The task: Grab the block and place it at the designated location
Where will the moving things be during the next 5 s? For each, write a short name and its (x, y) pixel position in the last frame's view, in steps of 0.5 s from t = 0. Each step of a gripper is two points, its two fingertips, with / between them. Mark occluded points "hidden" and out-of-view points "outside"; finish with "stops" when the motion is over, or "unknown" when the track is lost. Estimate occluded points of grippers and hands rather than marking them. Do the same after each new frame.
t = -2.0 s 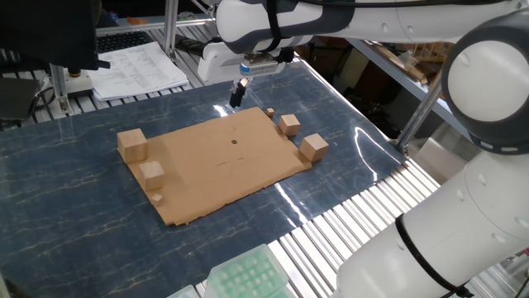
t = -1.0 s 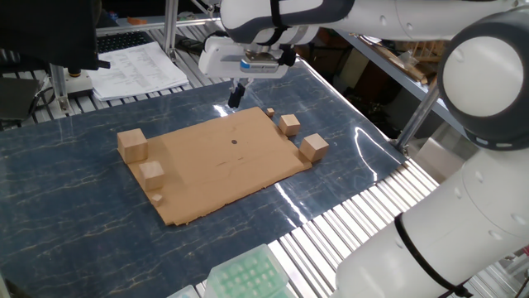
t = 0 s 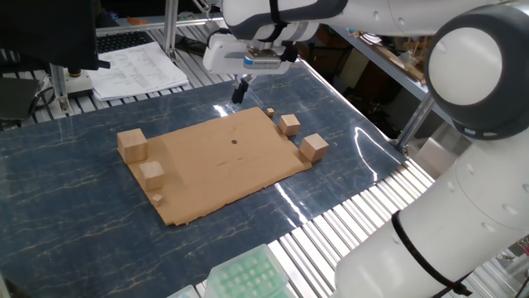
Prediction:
robot gripper: (234, 102)/(238, 103) (237, 102)/(241, 103) (239, 102)/(243, 103) (239, 102)/(243, 103) (239, 102)/(243, 103) (243, 103)/(247, 104) (252, 103)/(256, 104) (260, 103)/(265, 104) (276, 101)/(280, 102) (287, 102)/(291, 104) (287, 102)/(291, 104)

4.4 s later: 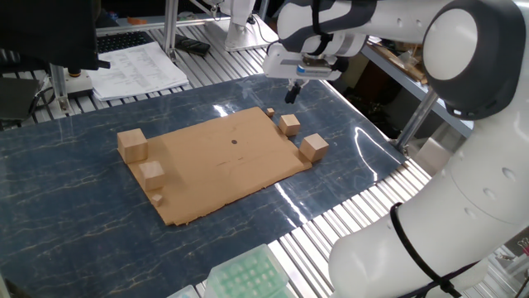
robot gripper: (287, 102)/(291, 103) (287, 102)/(291, 104) (287, 102)/(292, 104) (286, 103)/(293, 105) (283, 103)/(297, 105) (280, 103)/(300, 106) (277, 103)/(303, 106) (274, 103)/(307, 107) (282, 105)/(315, 109) (290, 109)/(322, 111) (306, 111)/(337, 112)

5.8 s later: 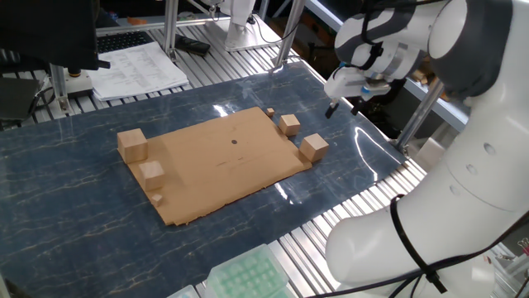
robot gripper: (327, 118)/(353, 114) (324, 124)/(349, 120) (323, 129)/(347, 125) (322, 133)/(347, 129) (322, 134)/(348, 130) (320, 136)/(346, 132) (317, 138)/(342, 135) (309, 142)/(335, 139) (305, 145)/(330, 142) stops

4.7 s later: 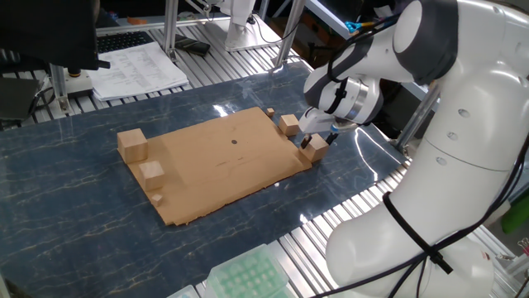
large wooden block: (313, 147) (313, 147) (313, 147) (313, 147) (314, 148) (316, 146) (319, 138) (317, 135) (308, 133) (296, 130) (287, 127)
robot gripper: (303, 148)/(327, 144) (304, 148)/(327, 143) (305, 148)/(326, 143) (306, 148)/(325, 142) (306, 148)/(325, 142) (308, 146)/(328, 140) (311, 138)/(332, 132) (308, 135)/(330, 129) (298, 131)/(320, 127) (285, 127)/(308, 125) (276, 124)/(299, 123)

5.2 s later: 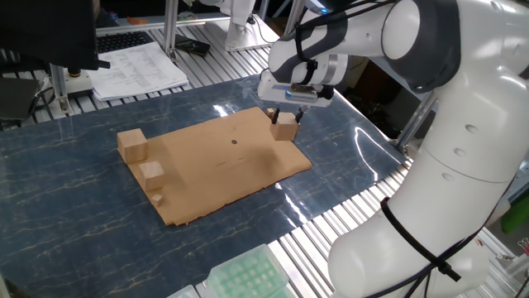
large wooden block: (284, 127) (284, 127) (284, 127) (280, 124) (268, 125) (256, 127) (248, 128) (242, 128) (241, 130) (239, 132) (238, 133)
robot gripper: (274, 123)/(297, 123) (274, 124)/(297, 122) (274, 124)/(297, 122) (270, 122)/(293, 119) (258, 122)/(281, 121) (245, 123)/(269, 124) (238, 124)/(261, 125) (232, 123)/(255, 125) (230, 125)/(253, 128) (229, 127)/(251, 130) (226, 127)/(252, 132)

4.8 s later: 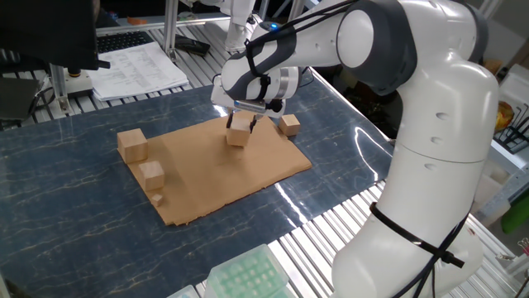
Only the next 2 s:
robot gripper: (228, 127)/(250, 131) (223, 127)/(255, 133) (223, 127)/(255, 133) (227, 122)/(260, 126) (231, 117)/(265, 119)

